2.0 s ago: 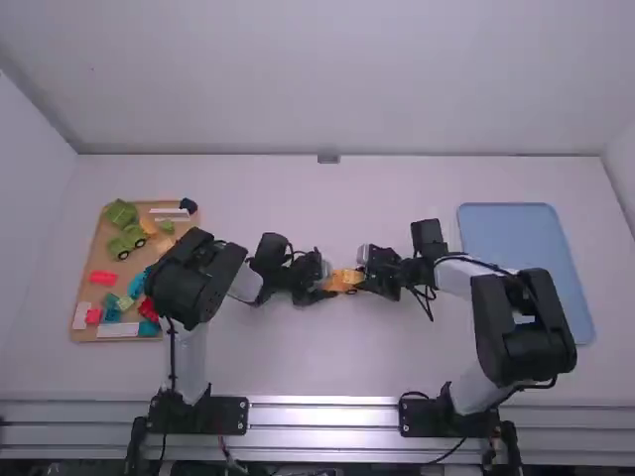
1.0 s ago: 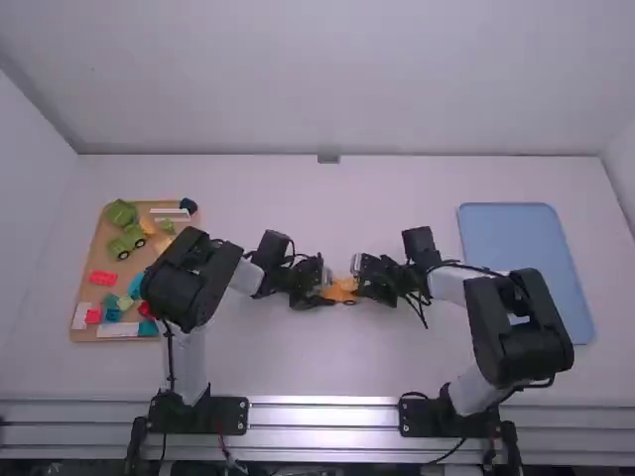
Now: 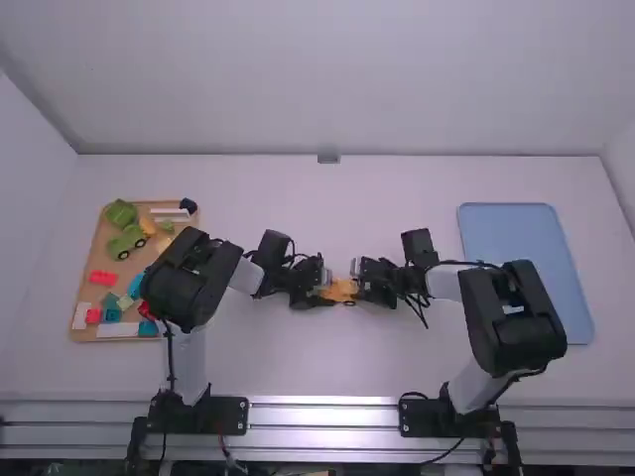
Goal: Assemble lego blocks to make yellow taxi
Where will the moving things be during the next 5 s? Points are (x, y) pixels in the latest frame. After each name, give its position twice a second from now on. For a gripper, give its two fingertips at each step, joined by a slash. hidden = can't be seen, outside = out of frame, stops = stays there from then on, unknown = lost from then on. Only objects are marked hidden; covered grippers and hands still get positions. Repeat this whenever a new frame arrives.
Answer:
yellow lego block: (350, 287) (351, 287) (352, 287) (354, 286) (368, 288) (384, 292) (383, 292) (383, 290) (383, 293) (375, 278) (359, 274)
robot's right gripper: (352, 296)/(353, 281) (349, 296)/(351, 269) (354, 296)/(356, 274) (355, 292)/(356, 278) (366, 297)/(369, 273) (384, 302)/(385, 277) (384, 300)/(379, 277) (382, 296)/(380, 277) (381, 299)/(379, 288) (374, 283)/(372, 272) (354, 271)/(354, 259)

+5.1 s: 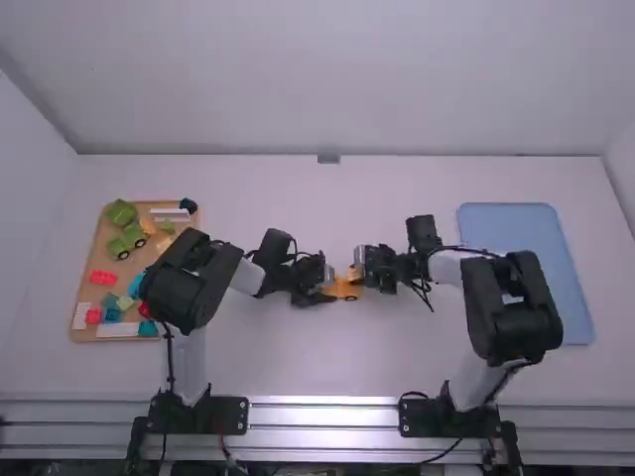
robot's right gripper: (350, 280)/(351, 269) (350, 292)/(351, 281) (348, 286)/(349, 275) (349, 287)/(349, 276) (349, 287)/(349, 277) (349, 290)/(349, 273) (350, 276)/(350, 274) (348, 278)/(348, 278) (348, 279)/(348, 279) (352, 271)/(353, 259) (349, 272)/(349, 231)

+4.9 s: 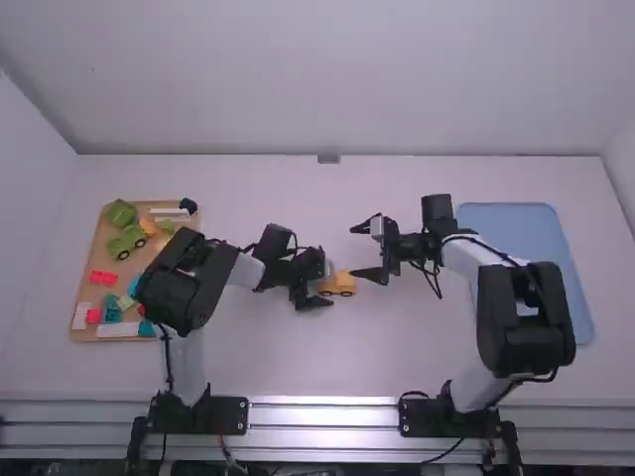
robot's left gripper: (330, 268)/(332, 304) (303, 269)/(311, 302) (251, 222)/(279, 242) (180, 221)/(224, 218) (141, 254)/(186, 236) (102, 267)/(140, 236) (114, 224)/(154, 204) (138, 228)/(174, 232) (154, 231)/(168, 242) (159, 238)/(170, 249) (162, 244)/(169, 249)
robot's right gripper: (350, 272)/(350, 231) (344, 258)/(347, 217) (341, 233)/(344, 194) (317, 214)/(324, 182) (296, 209)/(307, 171) (297, 206)/(308, 167) (306, 200)/(319, 162) (308, 198)/(323, 160) stops

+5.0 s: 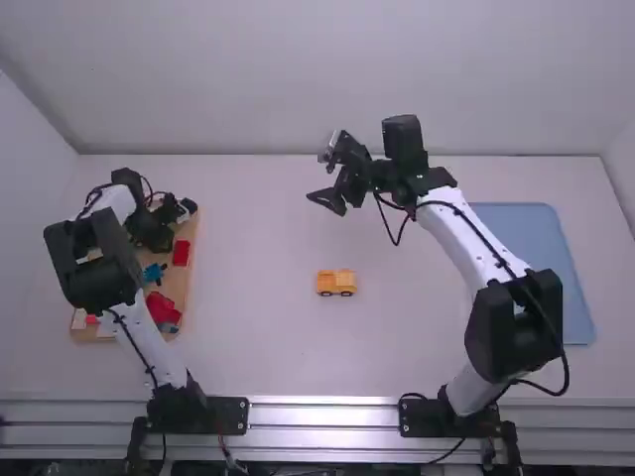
yellow lego block: hidden (195, 221) hidden hidden hidden (293, 277) (292, 276) (292, 276) (292, 276) (293, 271) (294, 266)
robot's left gripper: (162, 244)/(169, 249) (167, 212)/(176, 216) (249, 236)/(253, 245) (295, 269)/(295, 280) (295, 274)/(295, 284) (292, 260)/(295, 296) (284, 248)/(290, 283) (292, 261)/(299, 294) (293, 269)/(295, 287) (294, 273)/(295, 281) (290, 261)/(292, 272)
robot's right gripper: (309, 195)/(324, 158) (313, 189)/(329, 152) (319, 187)/(336, 152) (326, 190)/(343, 156) (332, 189)/(346, 155) (330, 190)/(344, 156) (330, 190)/(344, 156) (324, 193)/(338, 159) (324, 193)/(338, 159) (326, 190)/(340, 155) (342, 240)/(348, 203)

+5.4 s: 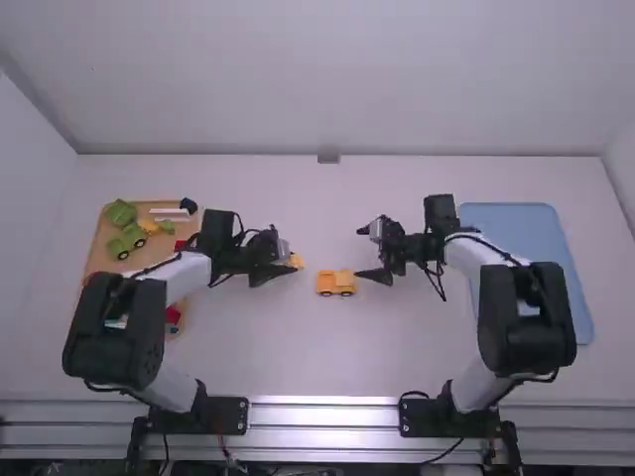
yellow lego block: (295, 262) (304, 269) (314, 276) (320, 278) (323, 277) stops
robot's left gripper: (294, 256)/(296, 267) (312, 263)/(312, 274) (323, 269)/(324, 280) (325, 273)/(326, 283) stops
robot's right gripper: (355, 272)/(356, 232) (341, 293)/(344, 255) (338, 295)/(339, 258) (337, 297)/(337, 267) (334, 294)/(334, 273) stops

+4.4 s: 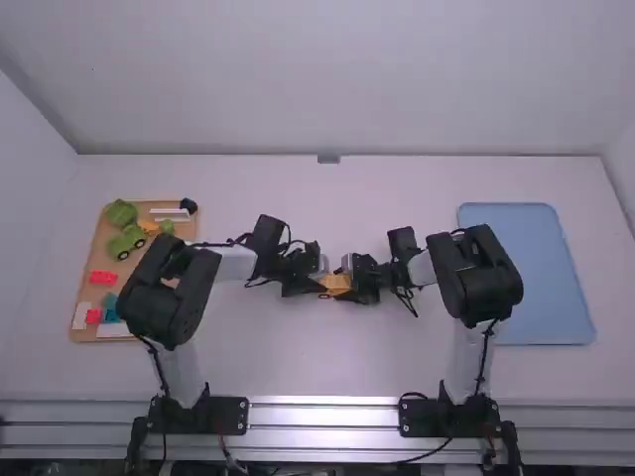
robot's left gripper: (326, 278)/(326, 288) (327, 276)/(327, 286) (326, 276)/(326, 287) (326, 278)/(326, 288) (326, 274)/(326, 285) (326, 276)/(326, 286) (326, 272)/(327, 292) (326, 262)/(327, 288) (329, 276)/(329, 276) stops

